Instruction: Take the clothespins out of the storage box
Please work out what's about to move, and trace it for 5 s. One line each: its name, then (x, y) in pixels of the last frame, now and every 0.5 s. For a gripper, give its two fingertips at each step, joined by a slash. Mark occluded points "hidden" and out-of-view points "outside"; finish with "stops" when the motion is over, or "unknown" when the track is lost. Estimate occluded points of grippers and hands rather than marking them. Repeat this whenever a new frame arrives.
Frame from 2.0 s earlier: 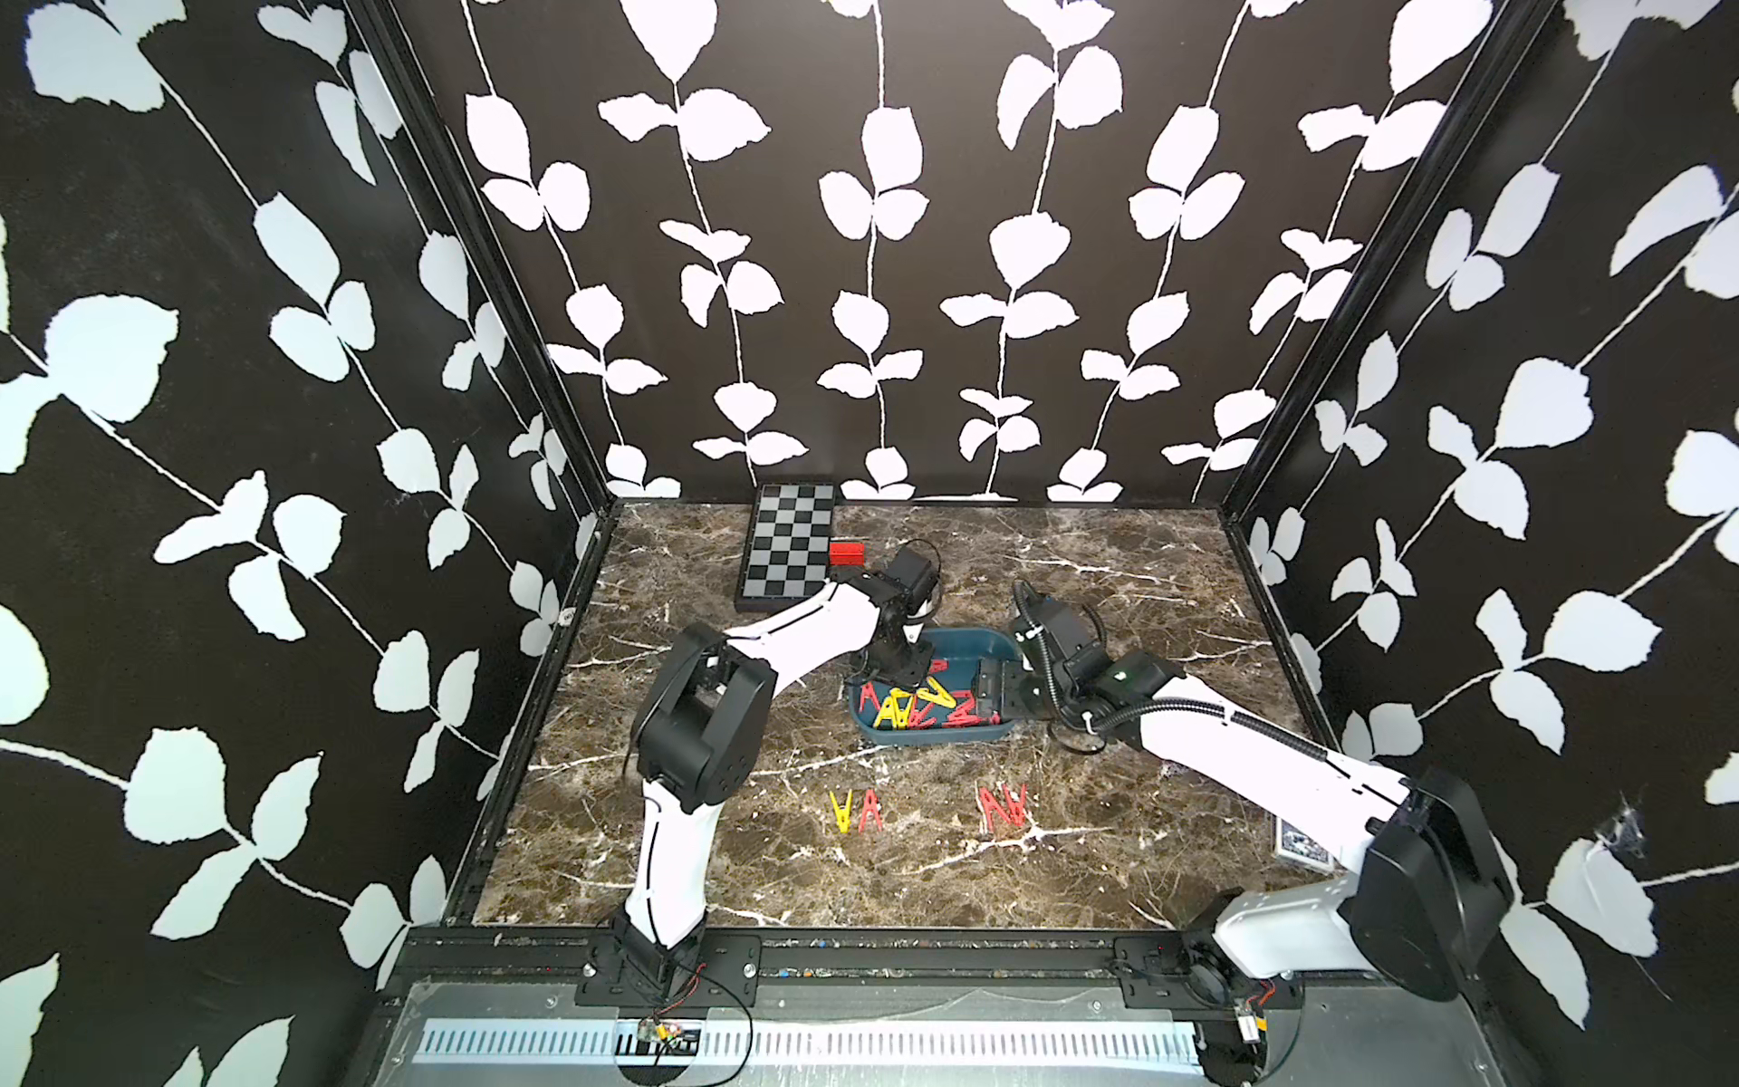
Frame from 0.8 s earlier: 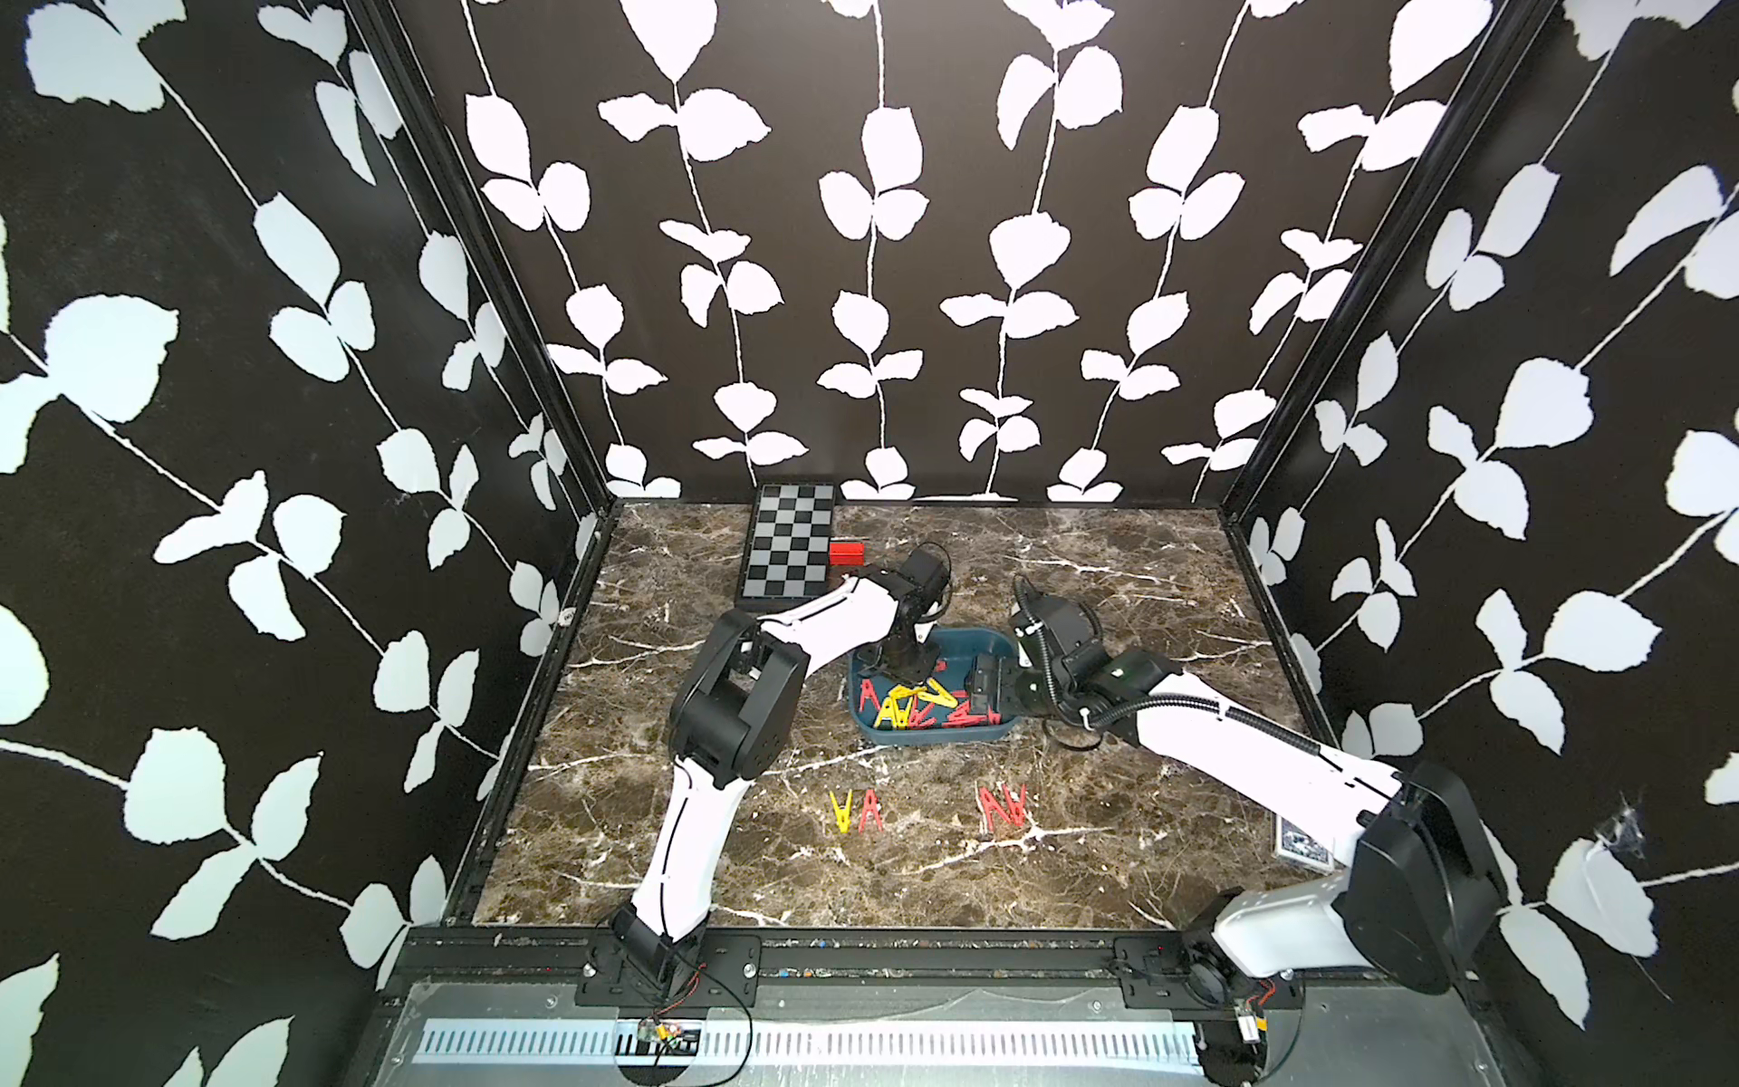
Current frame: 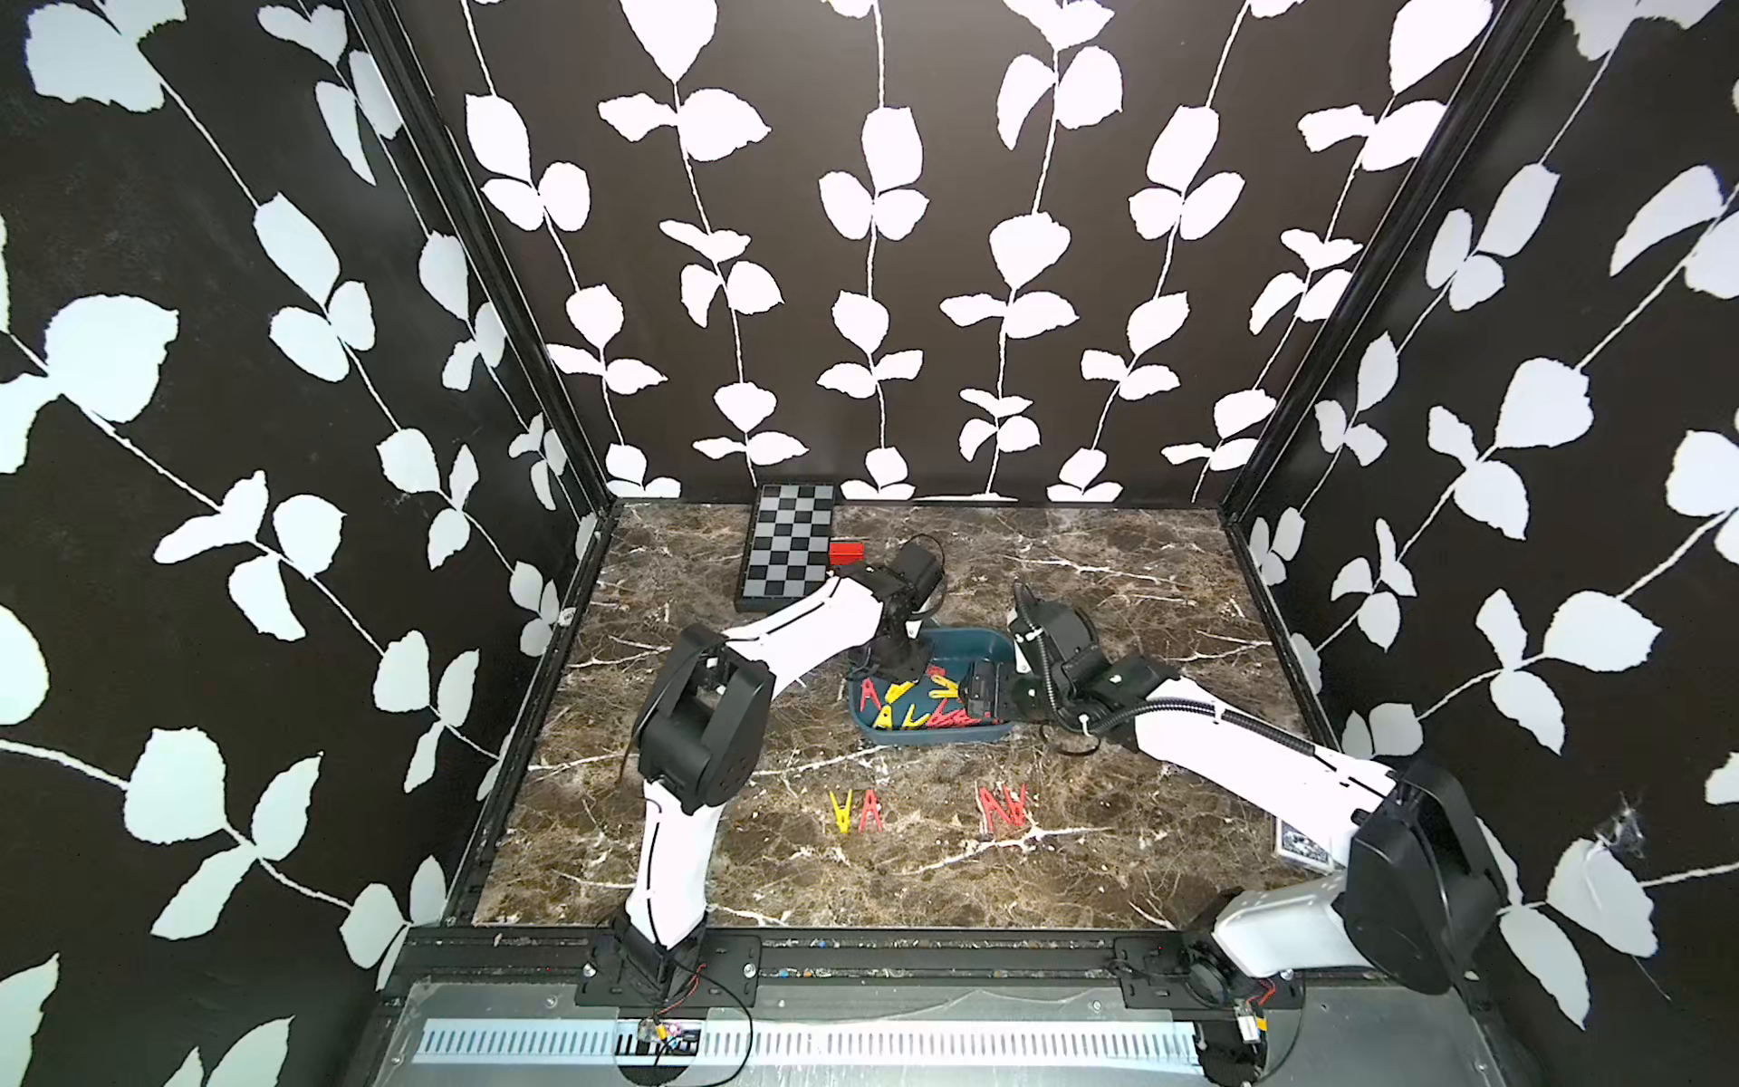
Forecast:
yellow clothespin: (897, 690) (886, 720) (913, 766) (939, 801) (958, 814) stops
left gripper: (894, 685)/(905, 682) (880, 715)/(894, 715) (907, 759)/(921, 759) (932, 794)/(946, 793) (950, 809)/(965, 807) (955, 802)/(974, 798) (952, 777)/(977, 770) (912, 722)/(939, 709) (878, 684)/(901, 664) (866, 668)/(881, 643) (853, 652)/(861, 622)
right gripper: (970, 717)/(973, 666) (981, 734)/(981, 685) (1005, 759)/(1005, 709) (1024, 781)/(1024, 729) (1035, 795)/(1035, 744) (1033, 793)/(1033, 740) (1021, 770)/(1021, 716) (985, 727)/(985, 676) (959, 700)/(963, 661) (950, 694)/(961, 670) (940, 688)/(959, 679)

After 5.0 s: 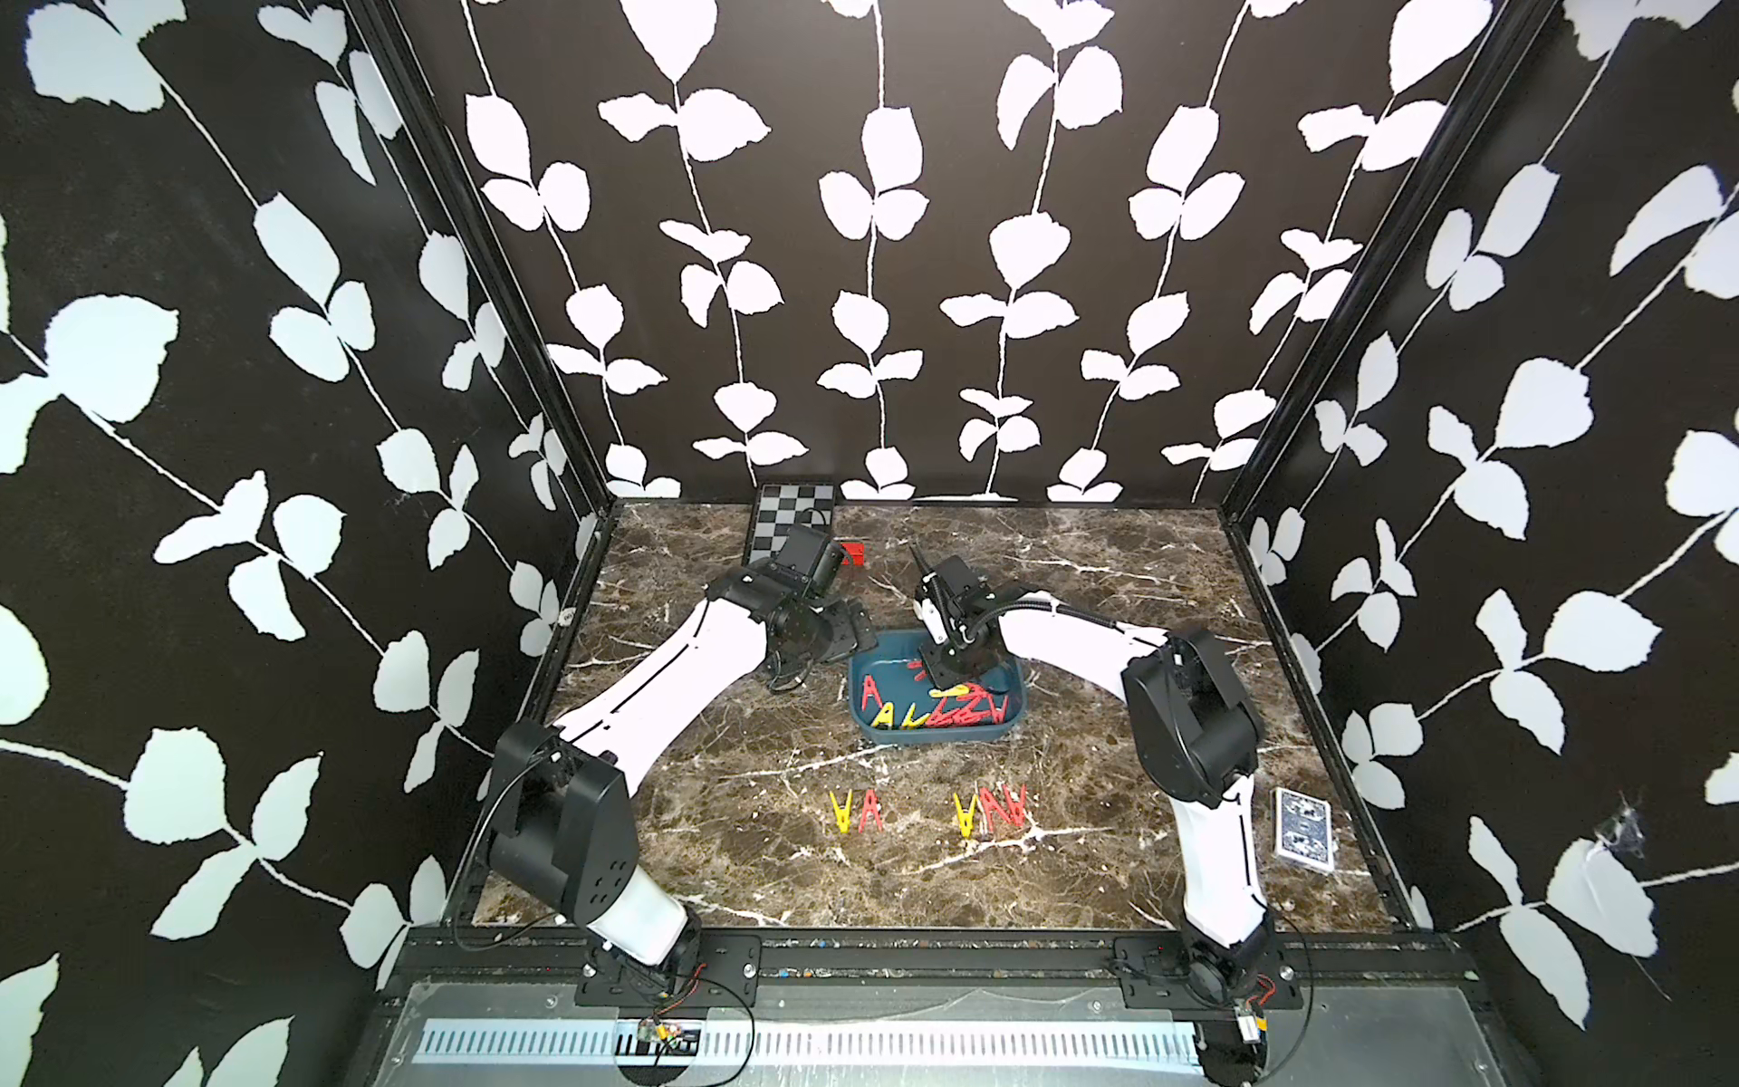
yellow clothespin: (948, 688) (947, 689) (945, 675) (947, 699) (947, 766) (944, 803) stops
left gripper: (853, 652)/(861, 622) (857, 656)/(865, 625) (860, 658)/(868, 625) (863, 666)/(868, 630) (849, 692)/(852, 653) (842, 716)/(844, 674) (845, 726)/(845, 682) (845, 726)/(845, 682) (850, 713)/(850, 671) (862, 683)/(864, 642) (884, 673)/(901, 654)
right gripper: (940, 688)/(959, 679) (939, 689)/(953, 682) (941, 674)/(952, 669) (943, 698)/(955, 692) (940, 762)/(953, 758) (936, 799)/(950, 796) (935, 812)/(949, 809) (931, 810)/(951, 807) (933, 782)/(951, 766) (948, 733)/(951, 685) (976, 697)/(978, 647)

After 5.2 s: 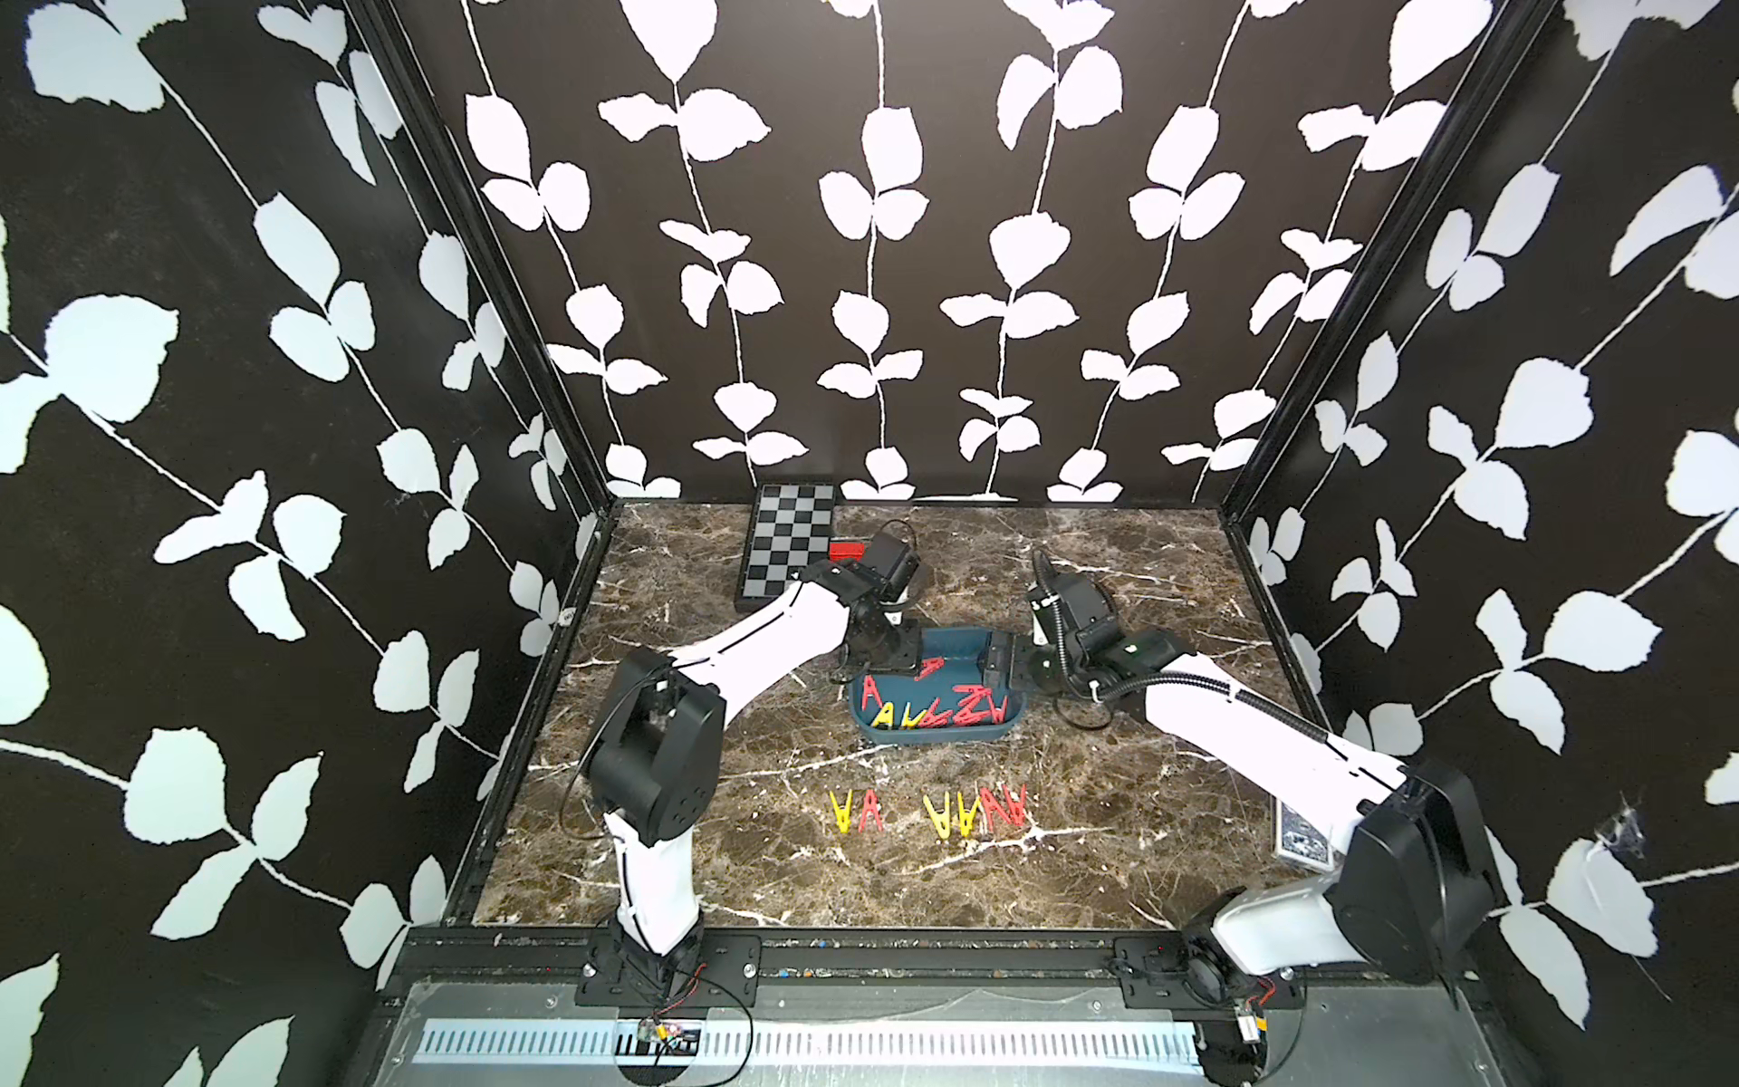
left gripper: (894, 671)/(918, 663) (913, 680)/(936, 669) (923, 682)/(944, 669) (927, 682)/(945, 669) (924, 681)/(939, 671) (920, 680)/(931, 672) (916, 683)/(927, 675) (911, 684)/(922, 677) (907, 697)/(918, 692) (905, 758)/(916, 753) (908, 810)/(918, 804)
right gripper: (989, 685)/(992, 636) (995, 685)/(997, 636) (994, 685)/(996, 635) (992, 685)/(995, 633) (991, 685)/(993, 633) (988, 685)/(991, 634) (984, 685)/(989, 638) (978, 687)/(989, 643) (976, 693)/(991, 653) (992, 723)/(1000, 682) (997, 739)/(1016, 698)

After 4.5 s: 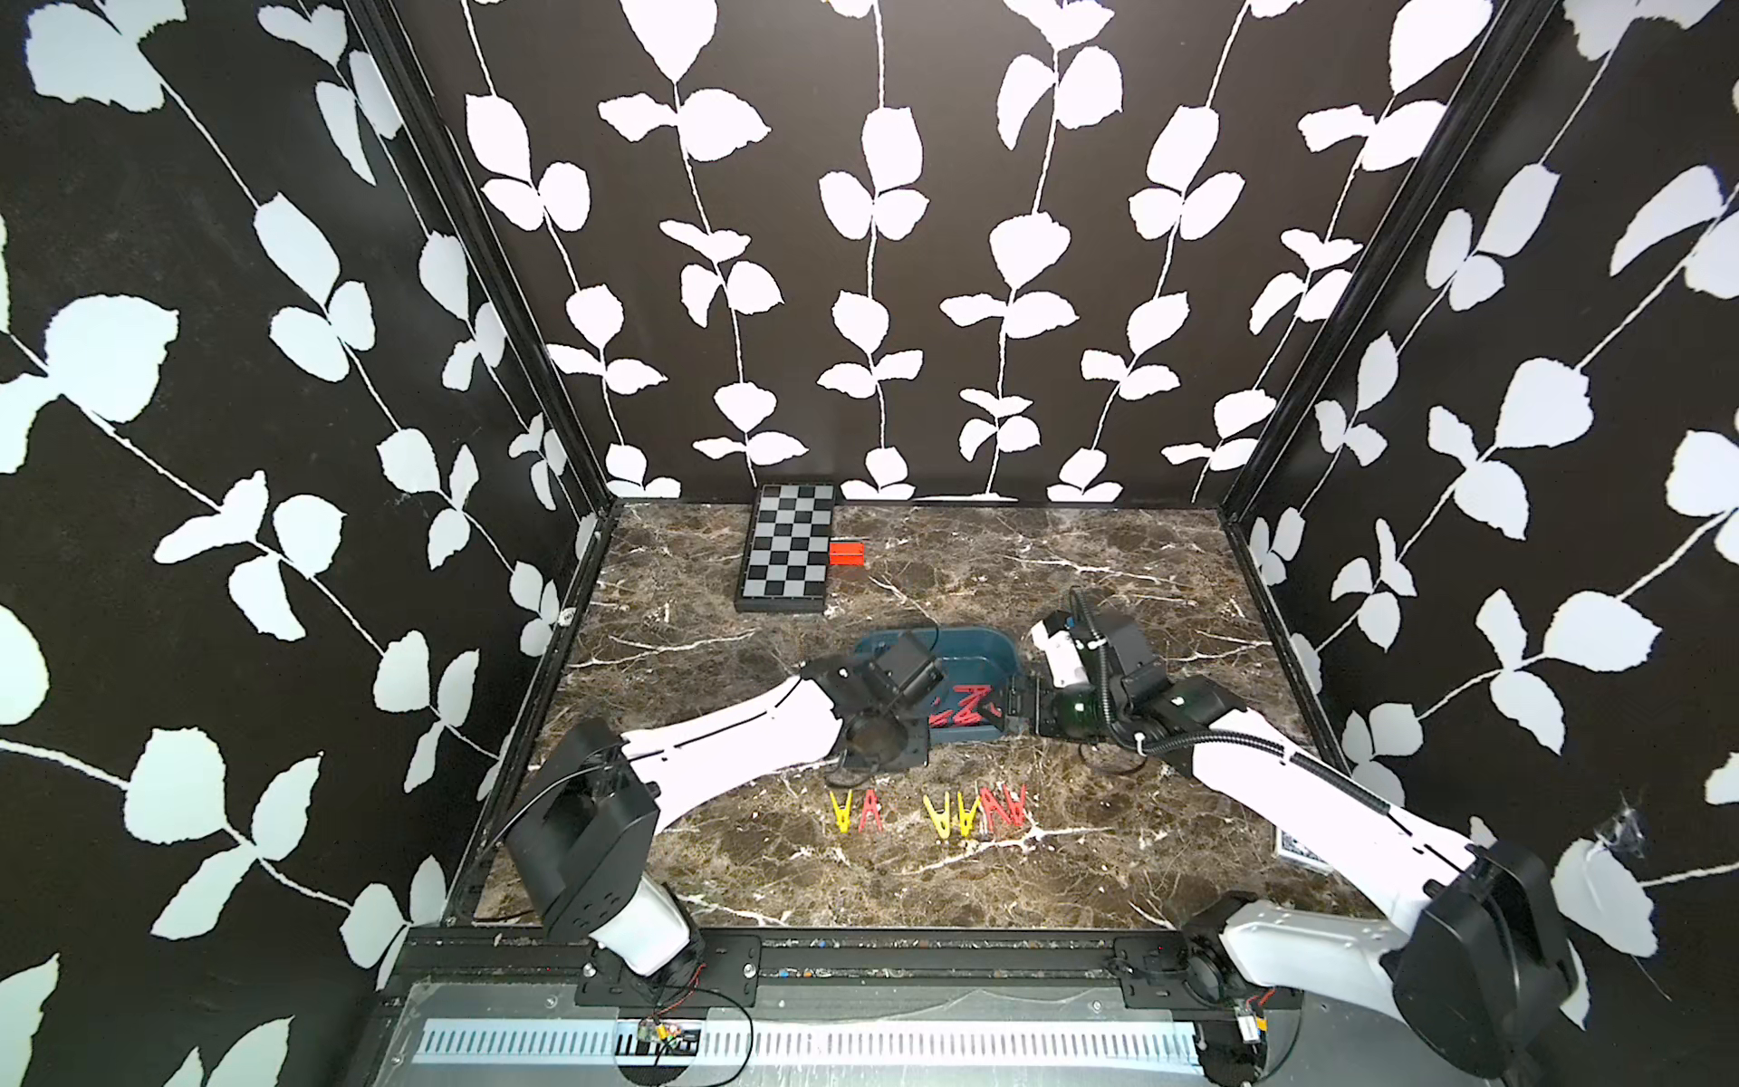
left gripper: (905, 758)/(916, 753) (908, 810)/(918, 804) (905, 818)/(916, 813) (902, 818)/(921, 813) (902, 777)/(927, 766) (886, 690)/(888, 647) (870, 654)/(870, 615) (865, 640)/(862, 602) (870, 638)/(865, 602) stops
right gripper: (992, 723)/(1000, 682) (997, 739)/(1016, 698) (997, 745)/(1019, 707) (997, 745)/(1019, 707) (986, 723)/(997, 677) (951, 679)/(959, 633) (944, 693)/(948, 649) (932, 689)/(935, 650) (939, 689)/(945, 657) (952, 690)/(961, 667) (959, 693)/(970, 678)

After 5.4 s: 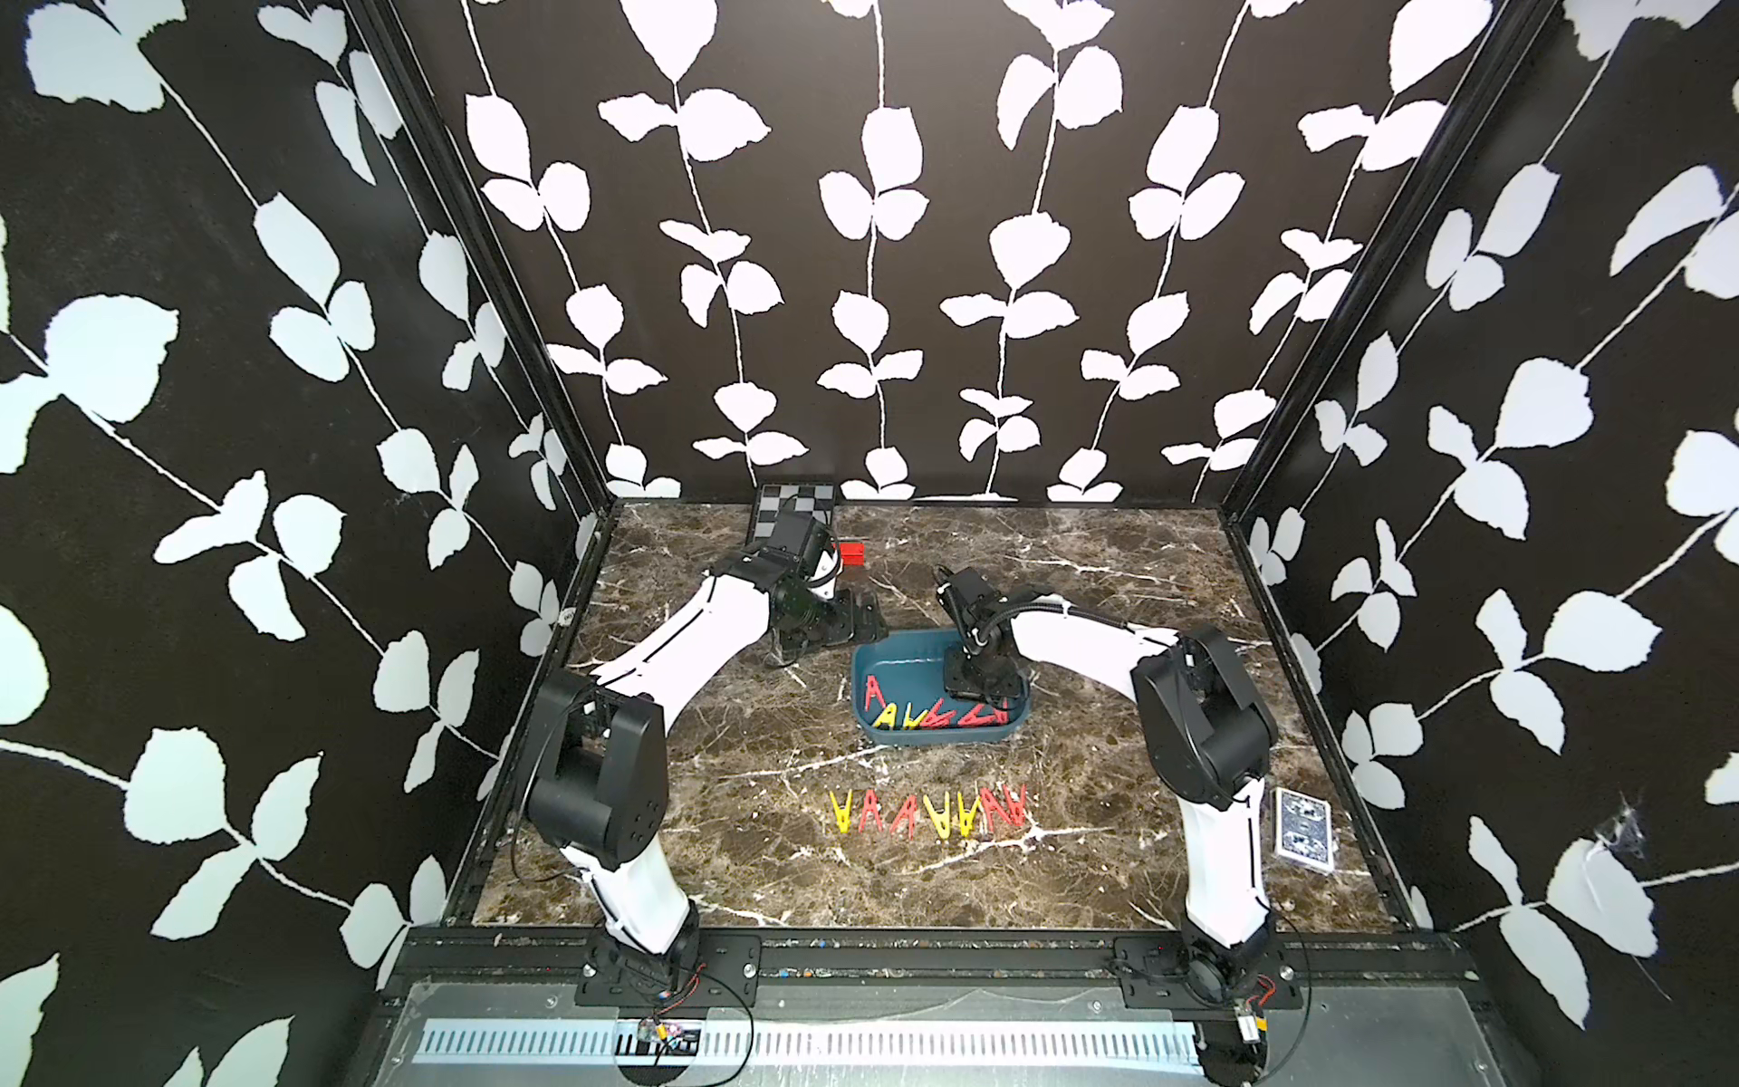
red clothespin: (973, 693) (975, 690) (997, 682) (1030, 739) (1033, 796) (1036, 806) stops
left gripper: (883, 636)/(875, 603) (886, 636)/(878, 603) (908, 636)/(899, 606) (927, 647)/(918, 614) (905, 674)/(905, 636) (901, 678)/(901, 634) (899, 679)/(899, 633) (892, 685)/(900, 648) (879, 696)/(901, 673) (869, 703)/(900, 693) (869, 698)/(888, 693)
right gripper: (962, 696)/(973, 688) (965, 693)/(975, 685) (992, 685)/(1003, 677) (1030, 747)/(1038, 736) (1033, 804)/(1043, 796) (1033, 814)/(1043, 806) (1031, 818)/(1047, 810) (1026, 792)/(1041, 773) (1019, 749)/(1027, 712) (1013, 713)/(1016, 662) (1011, 707)/(1013, 655)

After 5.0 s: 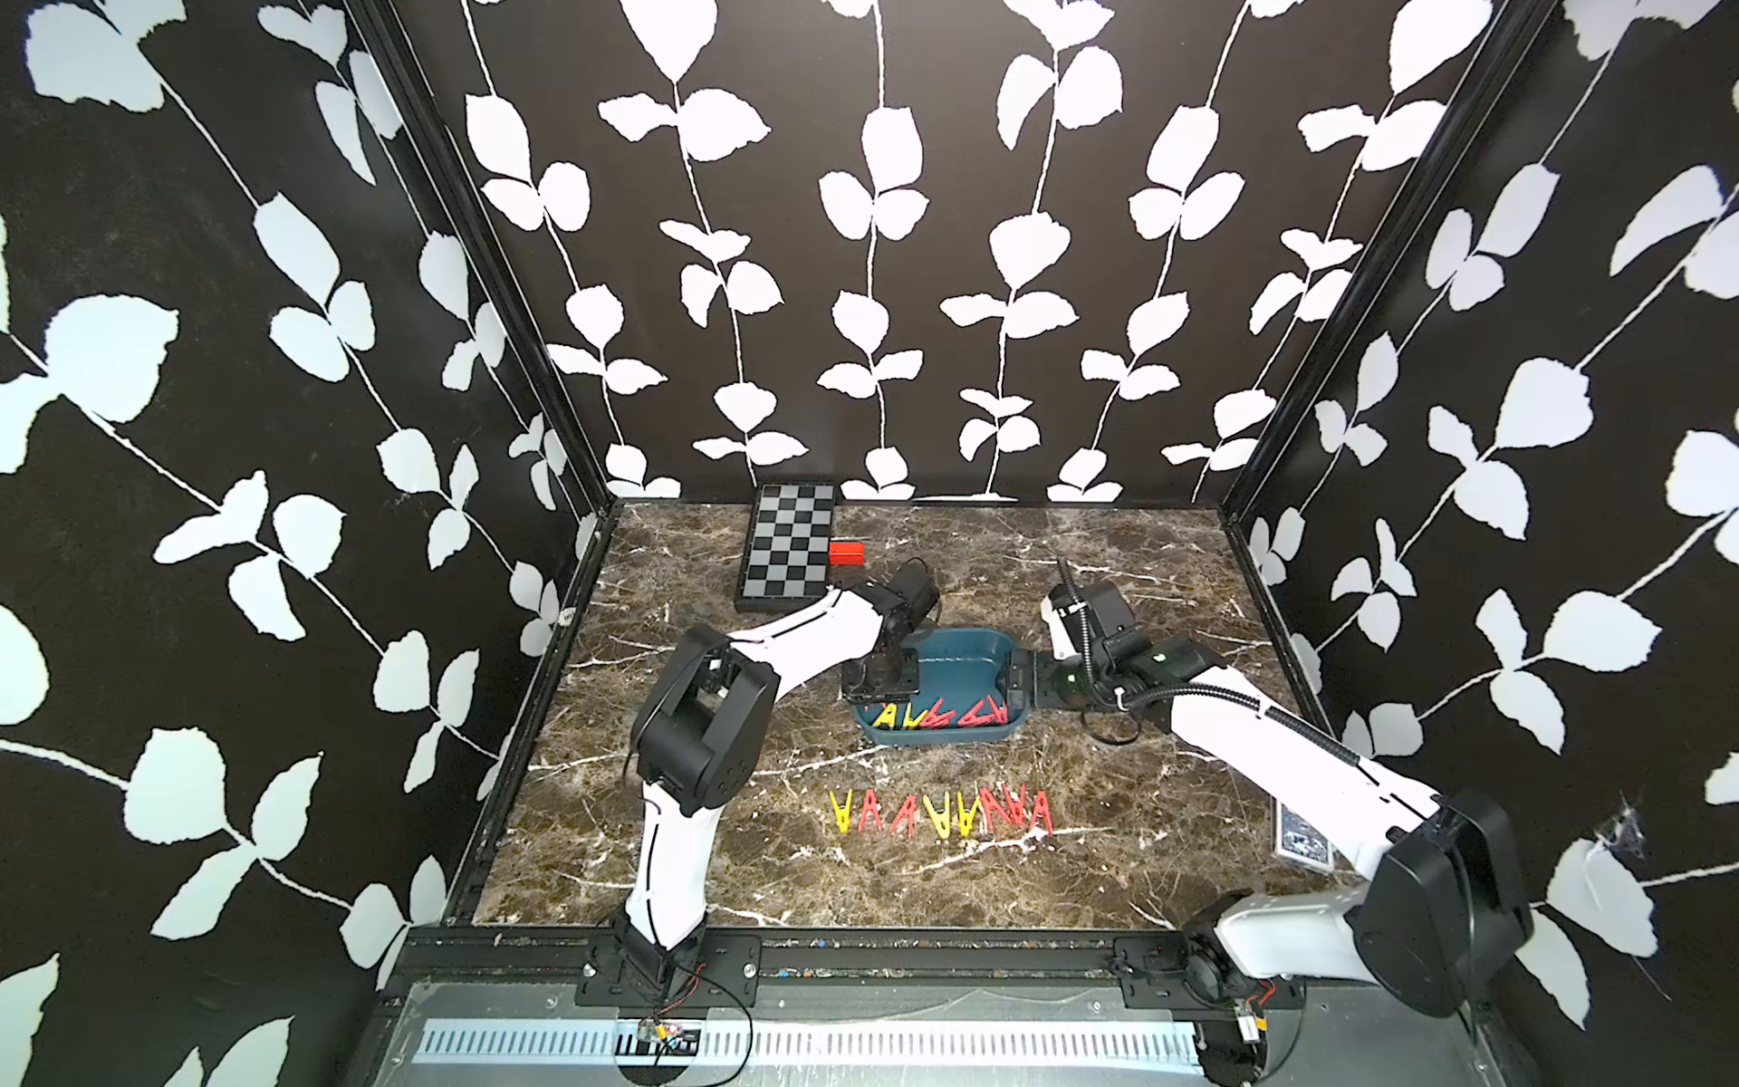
left gripper: (869, 698)/(888, 693) (867, 692)/(882, 688) (864, 685)/(875, 682) (826, 701)/(837, 698) (799, 774)/(810, 772) (801, 795)/(812, 792) (804, 815)/(815, 813) (805, 809)/(825, 806) (824, 765)/(847, 760) (843, 720)/(868, 714) (859, 685)/(886, 677)
right gripper: (1011, 707)/(1013, 655) (1009, 704)/(1012, 652) (1008, 701)/(1011, 649) (986, 688)/(997, 644) (948, 709)/(956, 666) (946, 711)/(955, 668) (943, 712)/(954, 671) (946, 710)/(956, 669) (961, 701)/(968, 656) (977, 692)/(980, 643) (989, 685)/(989, 633)

